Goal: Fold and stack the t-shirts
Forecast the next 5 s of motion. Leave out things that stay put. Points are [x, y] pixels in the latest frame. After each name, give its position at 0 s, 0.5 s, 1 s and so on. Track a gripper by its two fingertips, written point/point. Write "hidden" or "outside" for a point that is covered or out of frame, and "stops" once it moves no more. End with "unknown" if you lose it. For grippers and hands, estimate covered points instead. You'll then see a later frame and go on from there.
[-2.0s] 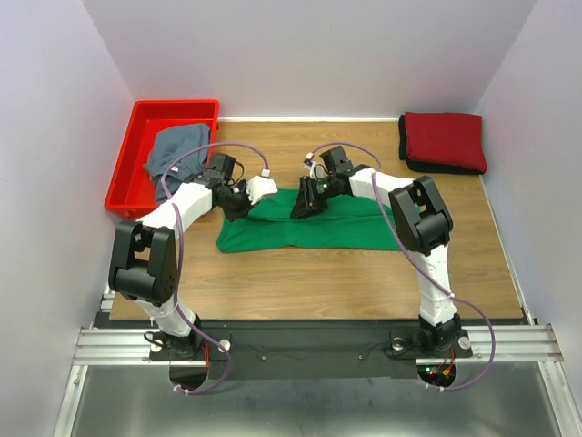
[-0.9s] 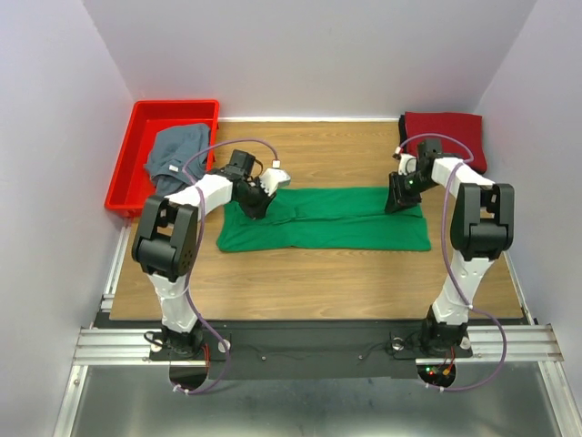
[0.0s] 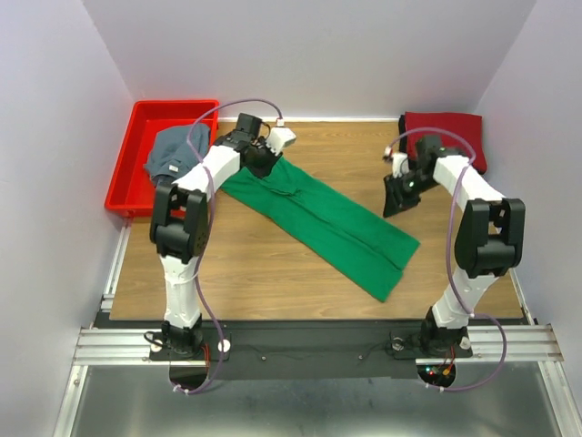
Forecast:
green t-shirt: [323, 224] [323, 224] [322, 219] [322, 214] [322, 212] [314, 205] [305, 205] [300, 206] stops
robot's left gripper: [268, 171]/[270, 174] [266, 201]/[266, 201] [278, 158]/[278, 158] [279, 160]/[279, 160] [287, 182]/[287, 182] [277, 162]/[277, 162] [267, 164]/[276, 169] [231, 164]/[248, 187] [267, 270]/[266, 289] [271, 280]/[268, 296] [273, 285]/[273, 285]
robot's right gripper: [383, 218]/[387, 217] [383, 231]/[385, 231] [366, 253]/[371, 251] [351, 208]/[355, 207] [344, 212]/[348, 212] [341, 216]/[347, 215] [321, 236]/[326, 235] [331, 229]/[340, 221] [336, 296]/[336, 279] [328, 288]/[328, 275] [325, 279]/[325, 279]

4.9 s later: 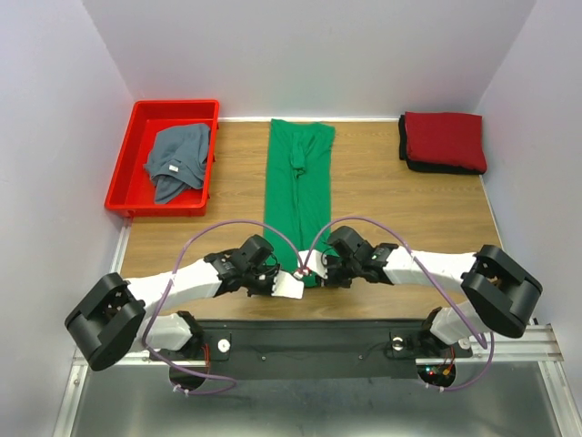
green t-shirt: [300, 206] [301, 208] [301, 202] [302, 193] [302, 187] [301, 184] [301, 183] stops
robot's left gripper: [273, 284]/[273, 286] [273, 285]/[273, 285] [275, 271]/[275, 271] [275, 230]/[275, 230] [273, 198]/[273, 198] [275, 186]/[275, 186] [269, 177]/[270, 186] [261, 200]/[263, 213] [268, 230]/[269, 242] [270, 232]/[270, 232] [273, 220]/[273, 220]
robot's right gripper: [325, 281]/[325, 278] [328, 284]/[328, 284] [324, 265]/[324, 265] [326, 227]/[326, 227] [322, 201]/[322, 201] [321, 190]/[321, 190] [320, 181]/[322, 169] [327, 221]/[328, 207] [327, 241]/[328, 231] [325, 233]/[325, 233] [324, 221]/[324, 221]

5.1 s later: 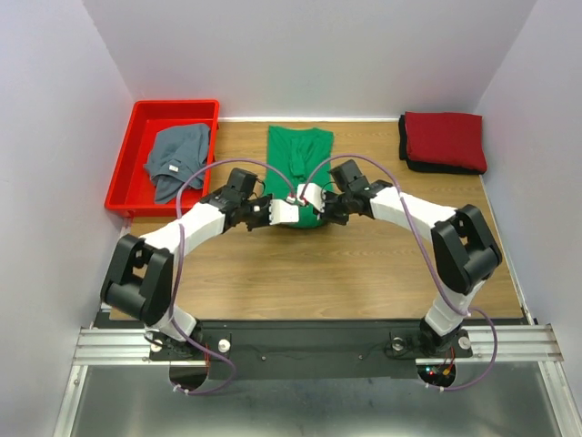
green t-shirt: [300, 178] [297, 211] [300, 229] [299, 217] [297, 214] [305, 254] [304, 259] [304, 259] stops
robot's left gripper: [273, 218]/[273, 218] [275, 259]/[275, 259] [272, 263]/[272, 263] [268, 204]/[268, 204] [265, 207]/[265, 207] [272, 244]/[271, 247] [283, 229]/[282, 239] [306, 234]/[306, 243] [305, 241]/[305, 246] [306, 239]/[306, 239] [308, 225]/[308, 225]
robot's right gripper: [324, 219]/[324, 219] [337, 246]/[337, 246] [334, 244]/[334, 244] [324, 193]/[324, 193] [318, 198]/[318, 198] [335, 246]/[336, 241] [315, 202]/[317, 199] [301, 225]/[304, 225] [302, 232]/[304, 233] stops

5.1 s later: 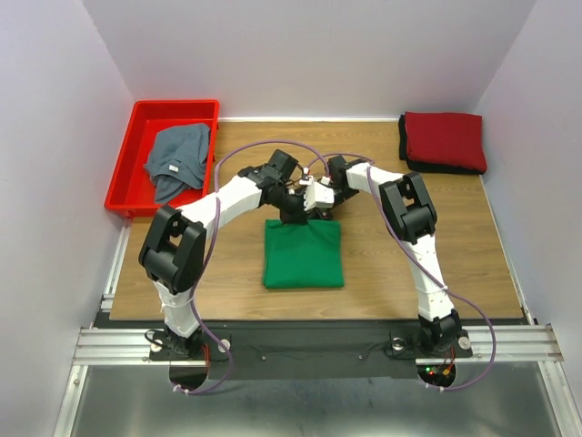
green t-shirt: [303, 254] [303, 252] [303, 249] [303, 249] [303, 249] [303, 249] [303, 249] [303, 249] [303, 249] [305, 243] [311, 231]
robot's left gripper: [306, 222]/[306, 222] [304, 220]/[304, 220] [301, 210]/[301, 218] [278, 201]/[281, 208] [277, 214]/[279, 220] [272, 218]/[274, 223] [270, 221]/[272, 224] [269, 226]/[269, 226] [270, 217]/[270, 217] [272, 215]/[272, 215] [258, 183]/[271, 200]
robot's right gripper: [302, 235]/[304, 236] [302, 234]/[304, 235] [315, 201]/[322, 199] [332, 205]/[338, 202] [333, 215]/[339, 211] [331, 219]/[336, 216] [332, 224]/[336, 221] [334, 223]/[334, 223] [339, 221]/[339, 221] [342, 225]/[342, 225] [337, 207]/[350, 200]

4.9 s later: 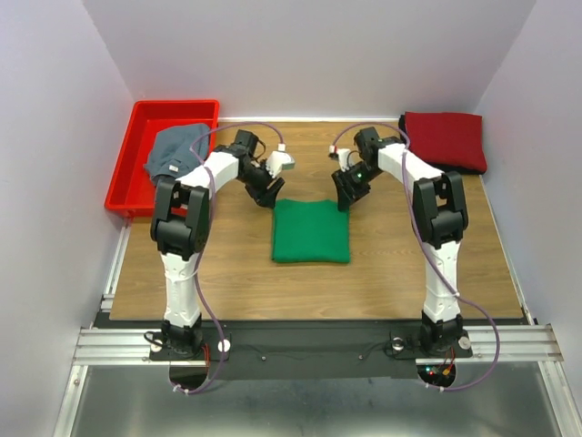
green t-shirt: [311, 231] [311, 231] [312, 229] [315, 226] [317, 222] [317, 222] [317, 222] [317, 221] [317, 220] [321, 217] [322, 217]
robot's left gripper: [267, 195]/[274, 206] [244, 135]/[267, 152] [285, 205]/[295, 203] [293, 215]/[302, 207] [298, 204]/[303, 202] [309, 231]/[309, 230] [304, 226]/[304, 226] [311, 246]/[311, 246] [298, 243]/[298, 243] [291, 231]/[293, 232] [323, 220]/[328, 235]
robot's right gripper: [339, 210]/[347, 205] [335, 189]/[352, 181] [316, 204]/[327, 216] [319, 199]/[328, 213] [327, 189]/[335, 204] [326, 228]/[326, 228] [335, 218]/[335, 218] [320, 249]/[320, 249] [333, 252]/[333, 252] [346, 237]/[346, 237] [361, 207]/[375, 209]

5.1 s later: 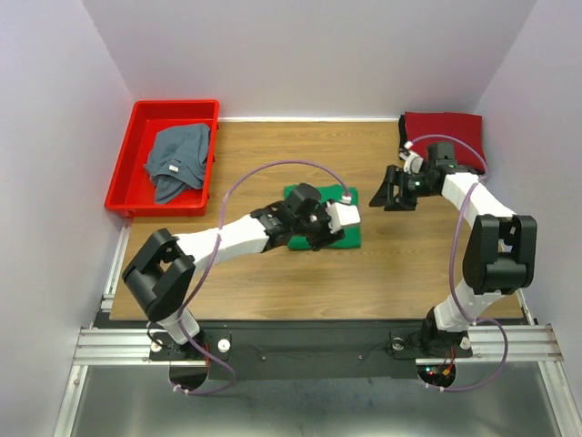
green t-shirt: [322, 217] [322, 217] [322, 217] [322, 215] [326, 216] [326, 216] [340, 200] [375, 166] [402, 139] [406, 125] [410, 108]
robot's left gripper: [330, 223]/[334, 239] [350, 232]/[350, 253] [352, 246]/[352, 248] [356, 234]/[356, 234] [361, 228]/[361, 228] [361, 228]/[361, 228] [343, 204]/[348, 221] [301, 174]/[316, 195] [296, 185]/[311, 205] stops
robot's right gripper: [369, 205]/[383, 209] [372, 210]/[386, 219] [370, 215]/[384, 227] [364, 215]/[375, 233] [346, 208]/[354, 226] [341, 200]/[345, 209] [349, 181]/[349, 181] [385, 141]/[385, 140] [408, 112]/[408, 112] [410, 108]/[410, 108] [415, 87]/[415, 87]

